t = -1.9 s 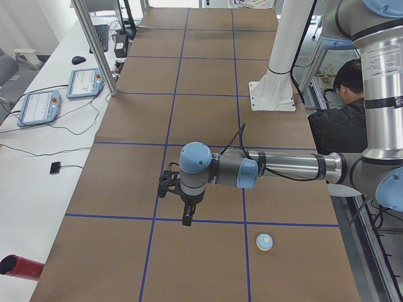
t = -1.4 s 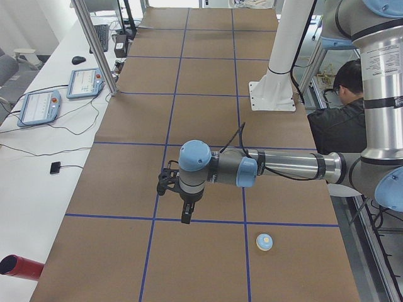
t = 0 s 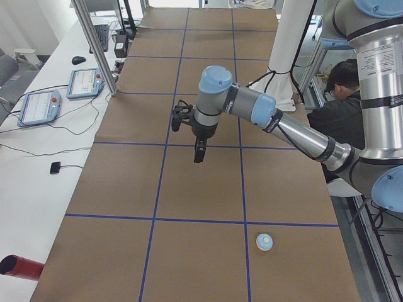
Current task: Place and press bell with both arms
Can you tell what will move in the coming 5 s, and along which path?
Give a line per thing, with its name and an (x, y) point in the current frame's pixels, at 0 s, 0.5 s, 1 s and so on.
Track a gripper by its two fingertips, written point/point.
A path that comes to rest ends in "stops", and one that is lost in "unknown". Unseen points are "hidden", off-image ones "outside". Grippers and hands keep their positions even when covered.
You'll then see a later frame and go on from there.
robot's left gripper: (196, 162)/(198, 143) (220, 142)/(214, 127) (238, 145)/(226, 137) (258, 158)/(241, 154) (265, 179)/(246, 178) (276, 195)/(256, 194) (279, 217)/(258, 216) (280, 228)/(259, 227) (280, 235)/(258, 234) (280, 239)/(258, 237) (279, 244)/(258, 242)

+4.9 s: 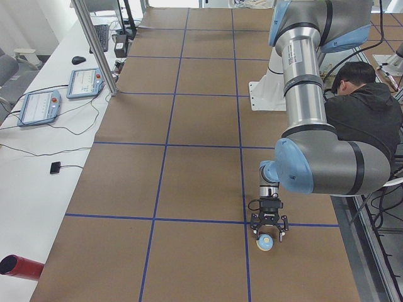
small blue and white bell: (264, 242) (265, 242) (266, 243) (266, 239) (263, 225) (237, 192) (212, 159) (194, 124) (179, 89) stops
robot's left gripper: (279, 242)/(258, 240) (278, 247)/(256, 245) (277, 249)/(256, 246) (273, 248)/(258, 246) (275, 235)/(259, 233) (263, 205)/(248, 204) (217, 167)/(206, 163) (188, 129)/(183, 124) (174, 92)/(174, 85) (171, 86)/(173, 79) (173, 88)/(176, 81)

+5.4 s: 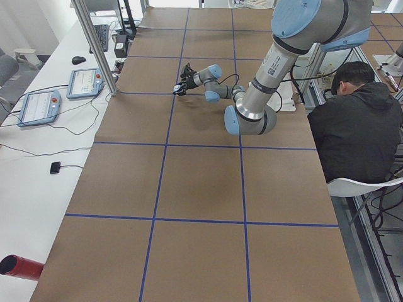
robot's left gripper: (174, 93)/(176, 87) (173, 94)/(175, 88) (173, 94)/(175, 88) (173, 93)/(176, 83) (164, 85)/(168, 76) (147, 90)/(153, 82) (134, 107)/(142, 100) (124, 133)/(134, 125) (122, 166)/(135, 156) (141, 184)/(154, 171) (153, 183)/(165, 169)
robot's right gripper: (202, 4)/outside (202, 4)/outside (202, 4)/outside (202, 4)/outside (199, 4)/outside (189, 8)/(188, 4) (179, 25)/(180, 21) (180, 44)/(180, 43) (180, 61)/(180, 61) (176, 73)/(176, 73) (175, 83)/(175, 83)

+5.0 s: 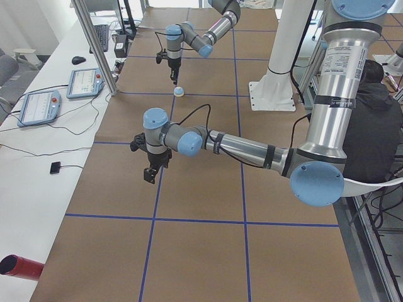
robot's left gripper: (153, 182)/(165, 169) (154, 181)/(166, 167) (154, 181)/(166, 167) (154, 181)/(166, 167) (152, 184)/(165, 170) (149, 204)/(165, 187) (159, 217)/(173, 196) (168, 221)/(177, 199) (170, 222)/(177, 199) (168, 227)/(176, 204) (169, 228)/(177, 205)
robot's right gripper: (175, 84)/(175, 84) (177, 87)/(177, 87) (177, 88)/(177, 88) (175, 85)/(175, 85) (173, 71)/(175, 67) (177, 46)/(179, 40) (181, 26)/(180, 20) (191, 13)/(190, 9) (201, 11)/(200, 6) (203, 9)/(201, 4) (203, 5)/(202, 0)

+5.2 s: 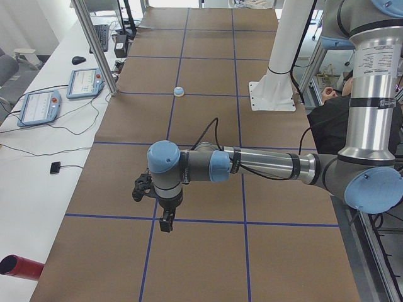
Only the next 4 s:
robot's left gripper: (170, 229)/(177, 206) (175, 232)/(182, 209) (179, 230)/(184, 207) (179, 219)/(184, 196) (182, 219)/(187, 196) (182, 222)/(187, 199) stops

